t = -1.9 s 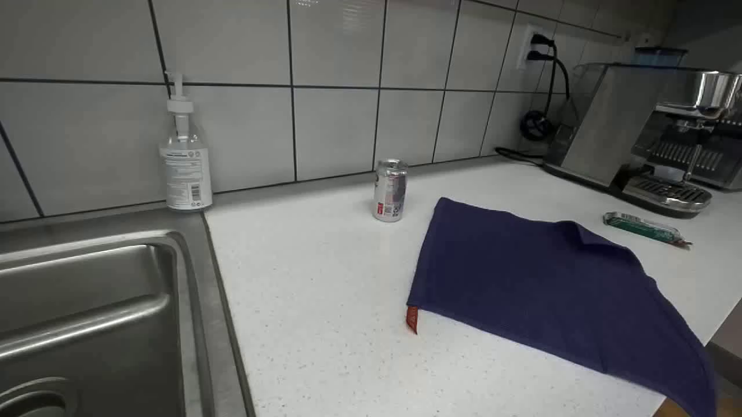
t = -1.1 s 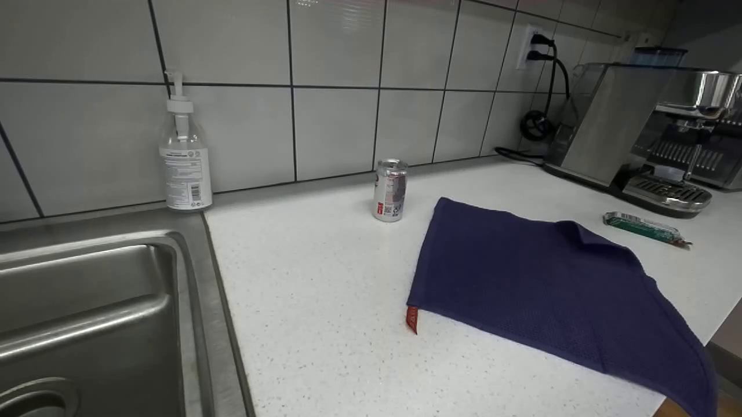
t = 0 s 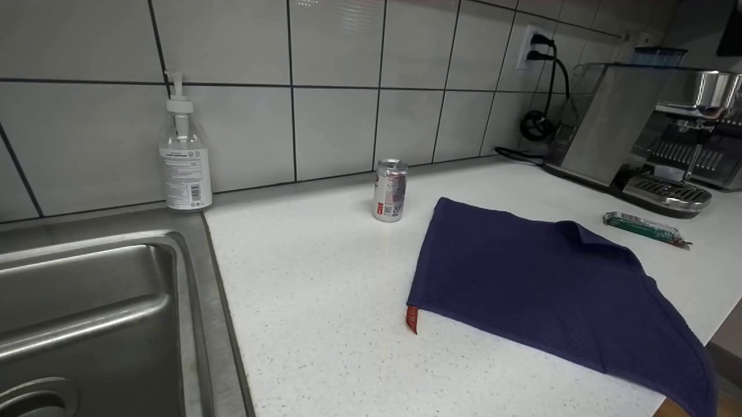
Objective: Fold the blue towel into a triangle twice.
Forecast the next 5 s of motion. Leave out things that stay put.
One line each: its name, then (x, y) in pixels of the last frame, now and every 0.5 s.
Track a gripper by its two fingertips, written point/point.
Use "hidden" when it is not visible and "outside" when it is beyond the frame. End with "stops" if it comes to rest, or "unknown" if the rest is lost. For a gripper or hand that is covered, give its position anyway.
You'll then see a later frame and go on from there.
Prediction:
gripper: outside/(740, 56) (719, 98)/(702, 112) (683, 129)/(660, 150) (649, 164)/(620, 187) (631, 191)/(599, 217) (624, 208)/(590, 234) (615, 220)/(579, 245) (607, 228)/(569, 250) (610, 230)/(571, 251) (618, 233)/(578, 253) (618, 235)/(581, 254)

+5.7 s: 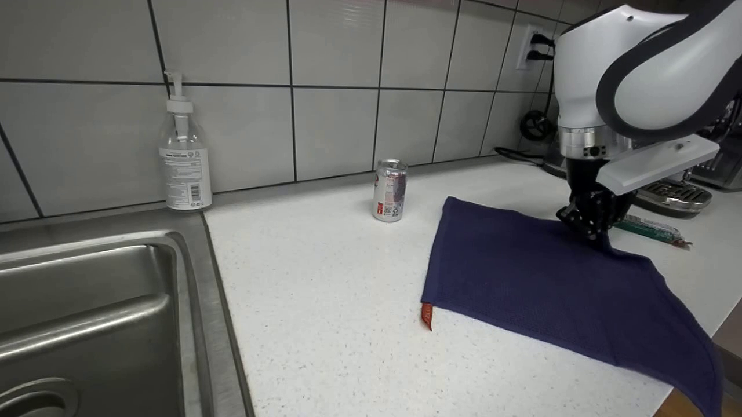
blue towel: (563, 286) (563, 285) (563, 284) (563, 284) (561, 286) (556, 290) (552, 292) (550, 294) stops
gripper: (599, 247)/(596, 248) (599, 246)/(596, 247) (594, 235)/(591, 236) (582, 232)/(579, 234) (559, 233)/(556, 234) (537, 238)/(534, 239) (521, 245)/(518, 247) (510, 250)/(508, 252) (500, 258)/(497, 260) (495, 262)/(492, 264) (491, 261)/(488, 263)

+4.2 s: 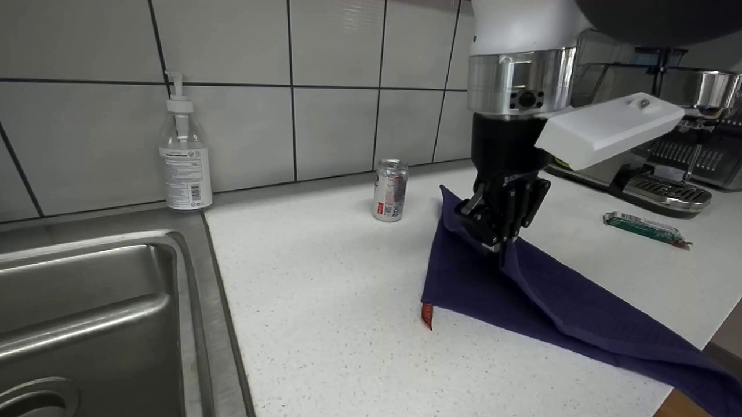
gripper: (498, 260)/(495, 262) (493, 261)/(490, 263) (490, 262)/(487, 264) (486, 266)/(483, 268) (481, 267)/(478, 270) (474, 269)/(471, 271) (483, 265)/(463, 279) (497, 252)/(453, 282) (517, 254)/(472, 284) (566, 263)/(523, 293) (621, 275)/(581, 302)

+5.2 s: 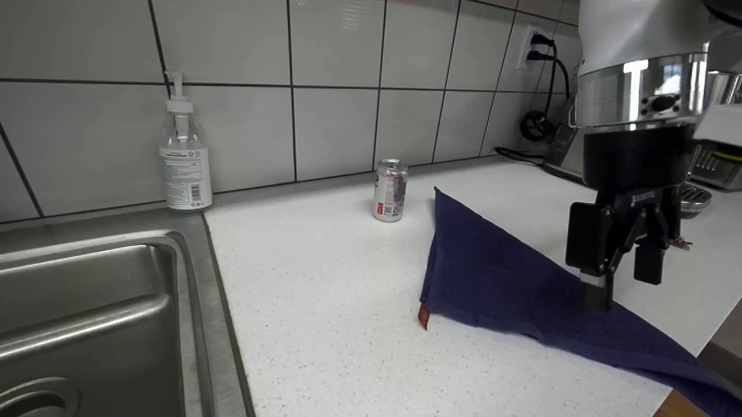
gripper: (642, 281)/(602, 306) (691, 300)/(647, 321) (735, 321)/(684, 336) outside/(719, 360) outside/(729, 380) outside/(699, 374) outside/(679, 373) outside/(684, 384) outside/(686, 395) outside/(676, 394) outside/(673, 391)

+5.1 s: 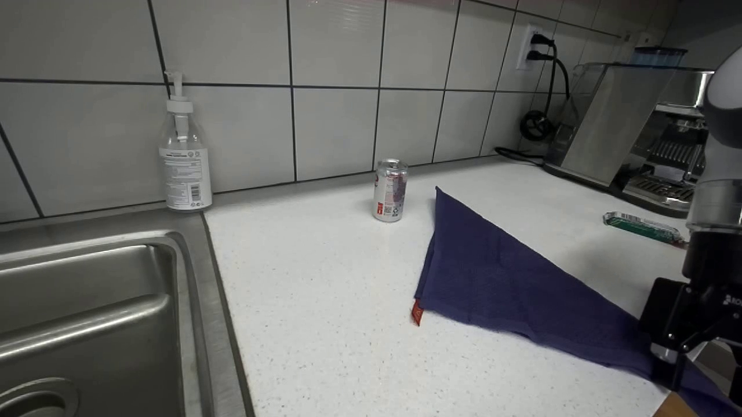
blue towel: (534, 297) (533, 297) (541, 297) (550, 297) (564, 295) (580, 295) (574, 290) (566, 285) (552, 280) (538, 276) (528, 270)
gripper: (740, 406)/(672, 390) (728, 409)/(667, 390) (704, 410)/(672, 399) (701, 394)/(698, 393) outside outside outside (698, 257)/(697, 257) (653, 239)/(651, 239) (608, 225)/(606, 224) (575, 217)/(573, 216)

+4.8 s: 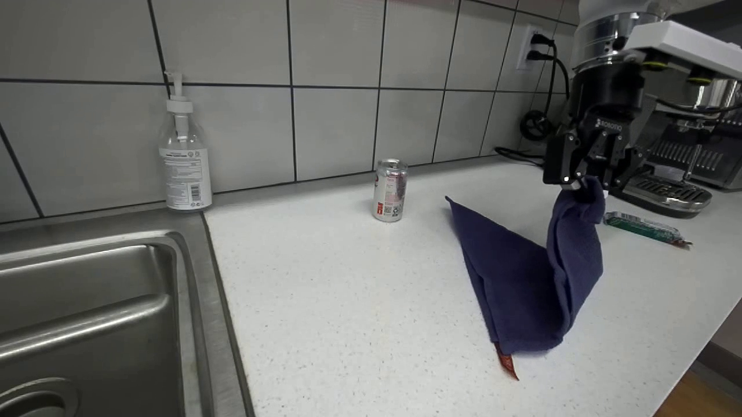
blue towel: (531, 272) (523, 266) (517, 261) (511, 256) (508, 259) stops
gripper: (587, 219)/(584, 219) (560, 215)/(558, 214) (537, 210)/(535, 210) (524, 207)/(522, 207) (518, 207)/(515, 206) (529, 206)/(497, 201) (538, 201)/(489, 194) (544, 196)/(495, 189) (585, 193)/(538, 188) (657, 196)/(614, 197) (720, 196)/(684, 203)

